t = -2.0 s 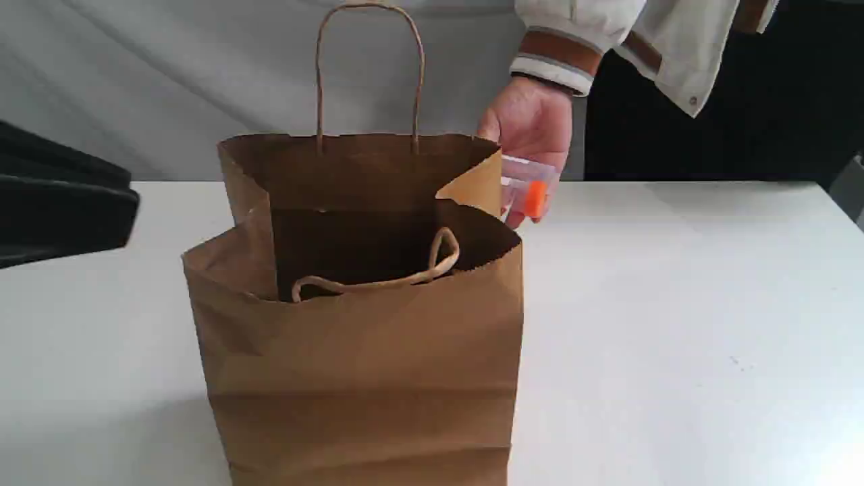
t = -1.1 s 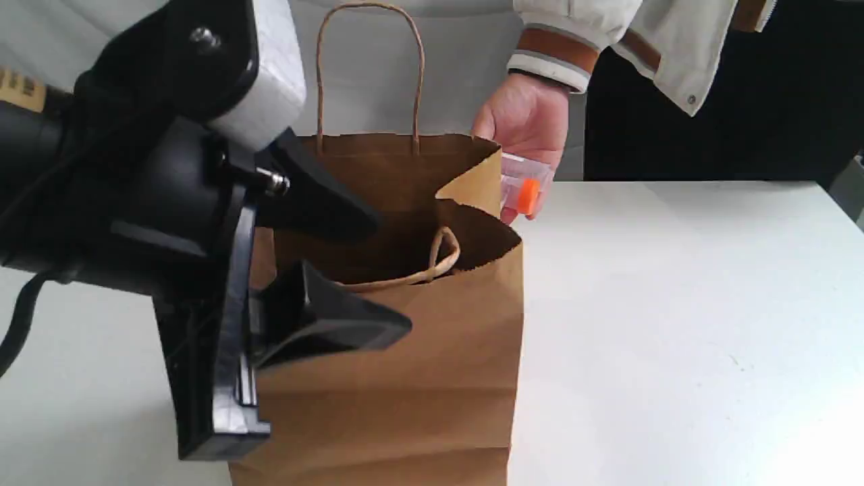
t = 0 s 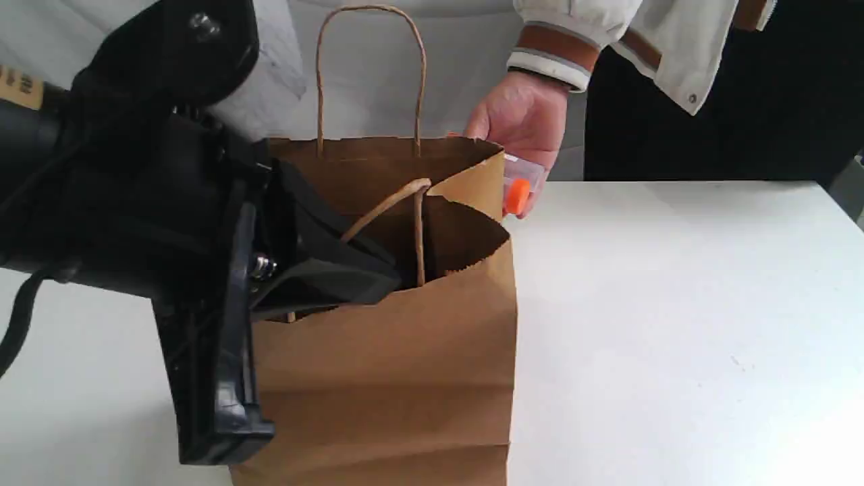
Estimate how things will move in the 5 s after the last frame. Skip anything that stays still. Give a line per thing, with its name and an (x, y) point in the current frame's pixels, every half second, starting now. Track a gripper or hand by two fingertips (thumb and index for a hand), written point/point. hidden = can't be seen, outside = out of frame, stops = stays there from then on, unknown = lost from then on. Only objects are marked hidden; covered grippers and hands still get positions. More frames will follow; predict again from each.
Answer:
brown paper bag: (359, 332) (360, 332) (363, 332) (361, 332) (360, 332) (363, 330) (360, 310) (326, 245) (300, 286) (265, 300) (279, 294)
clear plastic container with orange cap: (502, 182) (499, 182) (499, 184) (500, 183) (498, 181) (499, 175) (501, 166) (497, 148) (467, 135) (441, 14) (435, 85)
left gripper: (394, 265)/(398, 282) (398, 269)/(402, 288) (404, 274)/(408, 290) (404, 277)/(407, 294) (404, 278)/(406, 296) (401, 282)/(405, 300) (393, 250)/(397, 271) (380, 104)/(385, 126) (421, 97)/(425, 115) (417, 112)/(423, 128) (416, 108)/(421, 123)
right gripper: outside (532, 47)/(541, 62) (460, 117)/(473, 132) (457, 102)/(470, 120) (452, 122)/(465, 139) (452, 152)/(464, 167) (461, 158)/(473, 171) (484, 126)/(500, 137) (468, 186)/(485, 197) (452, 209)/(471, 224) (466, 203)/(483, 217)
human hand: (463, 151)/(477, 209) (459, 151)/(474, 209) (456, 147)/(474, 209) (456, 145)/(474, 208) (451, 141)/(472, 205) (453, 138)/(476, 201) (463, 133)/(483, 193) (463, 114)/(482, 173) (435, 112)/(450, 162) (385, 4)/(401, 45) (391, 59)/(404, 173)

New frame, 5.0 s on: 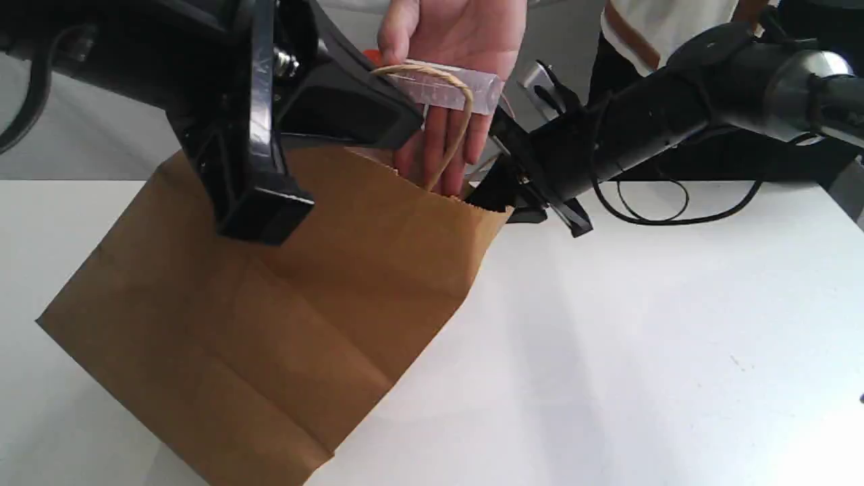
brown paper bag: (279, 294) (322, 265) (375, 217) (394, 210) (403, 215) (405, 228) (406, 244) (406, 259) stops
clear plastic container with orange cap: (435, 85) (421, 144) hidden hidden hidden hidden hidden hidden hidden hidden hidden
left gripper: (416, 108)/(421, 123) (415, 108)/(420, 123) (422, 105)/(426, 120) (408, 101)/(411, 119) (389, 98)/(389, 119) (374, 107)/(374, 128) (361, 119)/(361, 140) (348, 131)/(348, 151) (347, 120)/(347, 141) (340, 115)/(340, 136) (308, 55)/(309, 78)
right gripper: (466, 203)/(483, 217) (485, 169)/(501, 180) (518, 104)/(534, 117) (521, 92)/(537, 106) (515, 96)/(532, 111) (504, 111)/(521, 125) (490, 128)/(510, 141) (477, 144)/(498, 157) (480, 136)/(526, 149) (495, 124)/(549, 134) (505, 101)/(564, 105)
human hand: (391, 59)/(404, 173) (395, 14)/(421, 131) outside outside (589, 113)/(576, 132) outside outside outside outside (594, 119)/(582, 138) (597, 124)/(583, 139)

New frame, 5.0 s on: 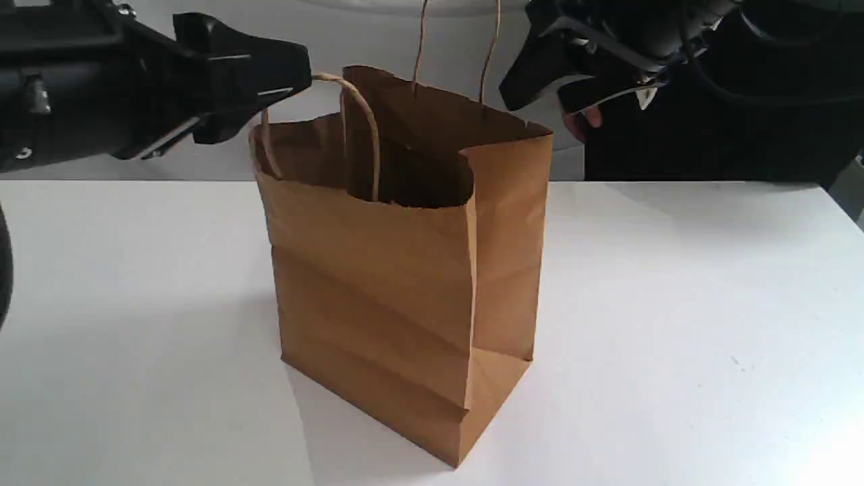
left gripper: (308, 55)/(309, 78) (280, 69)/(280, 95) (83, 86)/(82, 117) outside outside outside outside outside outside outside outside
right gripper: (505, 101)/(564, 105) (547, 69)/(591, 70) outside (764, 193)/(809, 234) (795, 225)/(843, 303) outside outside outside outside outside outside

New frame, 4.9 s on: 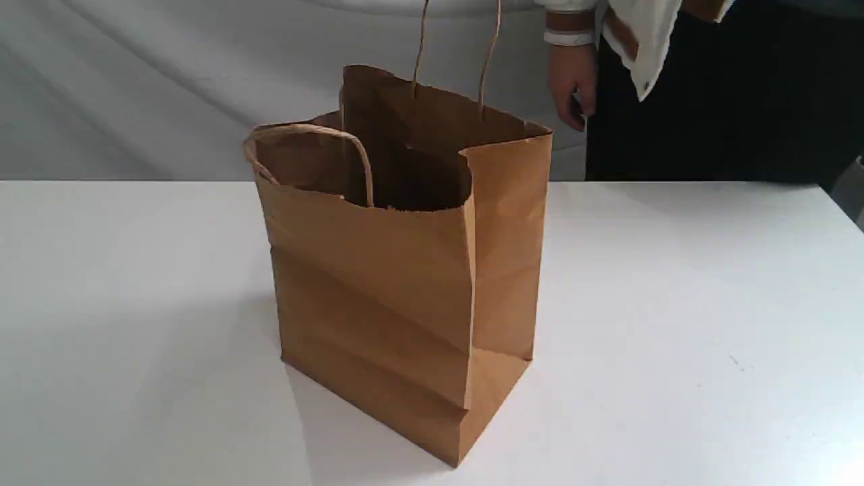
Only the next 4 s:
human hand: (590, 112)/(582, 130) (591, 113)/(579, 131) (598, 105)/(581, 114) (604, 99)/(584, 100) (609, 100)/(590, 94) (613, 101)/(595, 88) (577, 119)/(561, 112) (534, 129)/(517, 129) (501, 128)/(483, 132)

